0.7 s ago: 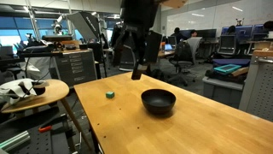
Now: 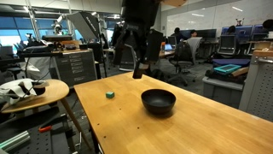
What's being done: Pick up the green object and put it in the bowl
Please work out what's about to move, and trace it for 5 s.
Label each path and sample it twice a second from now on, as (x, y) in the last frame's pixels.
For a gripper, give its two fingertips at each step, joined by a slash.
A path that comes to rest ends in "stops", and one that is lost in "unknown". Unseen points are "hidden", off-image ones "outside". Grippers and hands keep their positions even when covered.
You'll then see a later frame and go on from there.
small green block: (110, 95) (110, 95) (110, 95) (110, 95) (110, 95) (110, 95) (110, 95) (110, 95) (109, 94) (111, 93) (119, 87)
gripper: (137, 79)/(117, 66) (136, 79)/(117, 68) (139, 83)/(123, 75) (134, 88)/(120, 82) (125, 89)/(113, 85) (116, 93)/(104, 89) (112, 95)/(101, 92) (111, 97)/(100, 94) (110, 96)/(105, 95) (113, 95)/(108, 94) (122, 90)/(116, 88)

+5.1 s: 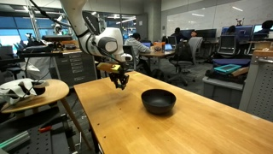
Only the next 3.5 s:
small green block: (120, 86) (133, 83) (145, 82) (153, 92) (154, 100) (154, 102) stops
gripper: (123, 89)/(118, 88) (135, 83)/(130, 81) (148, 86)/(143, 84) (155, 96)/(150, 93) (156, 106)/(150, 102) (162, 101)/(152, 95) (166, 92)/(155, 86) (163, 89)/(152, 84)

